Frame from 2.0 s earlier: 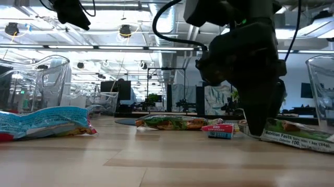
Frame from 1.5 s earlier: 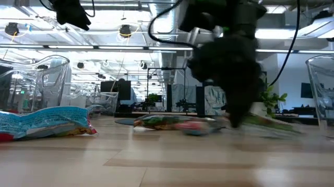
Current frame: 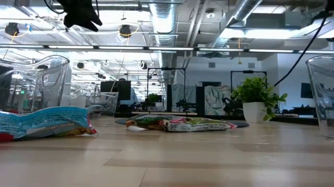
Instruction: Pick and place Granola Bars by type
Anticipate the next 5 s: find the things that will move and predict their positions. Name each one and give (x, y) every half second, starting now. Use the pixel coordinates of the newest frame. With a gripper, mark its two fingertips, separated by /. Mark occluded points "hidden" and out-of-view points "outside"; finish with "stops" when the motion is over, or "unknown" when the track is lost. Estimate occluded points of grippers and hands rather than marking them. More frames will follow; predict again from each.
green granola bar with red ends: (198, 125) (198, 125) (198, 125) (198, 125) (198, 125) (198, 125) (198, 125) (192, 124) (183, 124) (179, 119) (194, 93)
green and orange granola bar: (161, 123) (161, 123) (161, 123) (161, 123) (161, 123) (161, 123) (161, 123) (157, 122) (153, 122) (150, 122) (150, 122)
robot's left gripper: (98, 31)/(102, 25) (106, 35)/(109, 29) (119, 29)/(120, 21) (124, 18)/(123, 6) (133, 34)/(131, 19) (182, 63)/(183, 55) (210, 99)/(216, 97) (210, 117)/(216, 117) (199, 127)/(204, 130) (198, 126)/(200, 128) (216, 98)/(219, 97)
robot's right gripper: outside outside outside (279, 19)/(279, 28) (242, 25)/(245, 30) (237, 19)/(240, 23) (259, 2)/(259, 9) (272, 12)/(272, 20) stops

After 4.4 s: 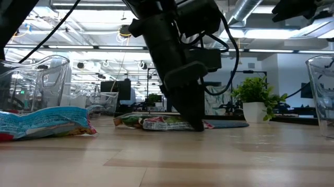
green granola bar with red ends: (176, 124) (191, 98) (167, 62) (119, 28) (54, 16) (13, 13) hidden hidden hidden hidden hidden
robot's left gripper: (197, 127)/(200, 129) (213, 106)/(217, 106) (192, 69)/(195, 69) (139, 53)/(141, 52) (104, 19)/(104, 15) (0, 33)/outside outside outside (53, 23)/(52, 18) (80, 6)/(83, 0) outside
robot's right gripper: (273, 14)/(272, 20) (273, 14)/(272, 20) (273, 14)/(273, 20) (271, 17)/(271, 23) (269, 20)/(269, 25) (265, 21)/(266, 26) (264, 17)/(265, 23) (264, 17)/(264, 22) (263, 2)/(261, 11) outside/(198, 8) (153, 64)/(152, 71)

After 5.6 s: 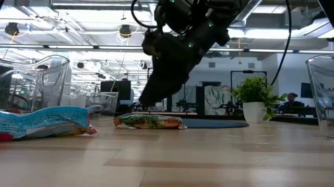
green and orange granola bar: (150, 122) (150, 122) (151, 117) (160, 94) (168, 71) (211, 35) (274, 15) (315, 16) hidden hidden hidden
round blue-grey mat: (182, 123) (182, 123) (181, 123) (178, 123) (174, 123) stops
robot's left gripper: outside outside outside outside outside outside outside/(114, 2) (133, 12)/(136, 12) (148, 32)/(149, 32) (158, 40)/(158, 36) (159, 38)/(160, 33)
robot's right gripper: (141, 100)/(144, 104) (150, 113)/(151, 113) (152, 128)/(153, 126) (153, 123)/(153, 122) (158, 80)/(158, 82) (205, 35)/(206, 39) (270, 23)/(270, 28) outside outside outside outside

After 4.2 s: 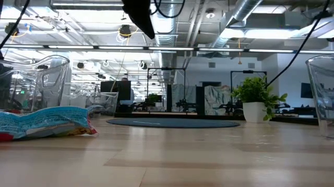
robot's left gripper: (153, 38)/(154, 37) (159, 39)/(158, 35) (162, 31)/(165, 23) (163, 16)/(169, 2) (129, 79)/(130, 74) (92, 91)/(87, 92) (87, 88)/(79, 90) (87, 89)/(80, 91) (79, 105)/(70, 109) (68, 114)/(56, 119) (76, 108)/(65, 108)

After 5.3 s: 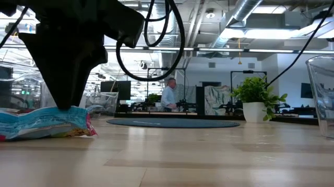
blue-backed green granola bar: (42, 125) (42, 125) (42, 125) (31, 123) (29, 123) (27, 123) (31, 125) (41, 125) stops
robot's left gripper: (73, 108)/(65, 109) (77, 109)/(66, 107) (105, 91)/(91, 88) (94, 125)/(68, 133) (82, 111)/(56, 115) (65, 110)/(30, 110) (78, 116)/(42, 116) (107, 100)/(86, 98) (72, 100)/(53, 94) (78, 102)/(69, 99) (58, 114)/(41, 114)

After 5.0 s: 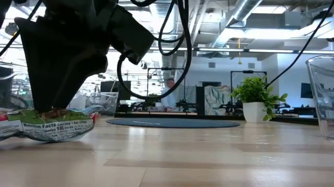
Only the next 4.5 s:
blue-backed green granola bar: (41, 125) (41, 125) (41, 125) (41, 125) (39, 126) (46, 127) (51, 127) (51, 127) (51, 128) (111, 100)
robot's left gripper: (58, 114)/(41, 114) (60, 114)/(39, 109) (72, 108)/(56, 103) (89, 96)/(66, 88) (79, 114)/(53, 113) (106, 110)/(90, 104) (99, 101)/(82, 99) (80, 125)/(55, 126) (82, 126)/(70, 127) (121, 116)/(120, 116)

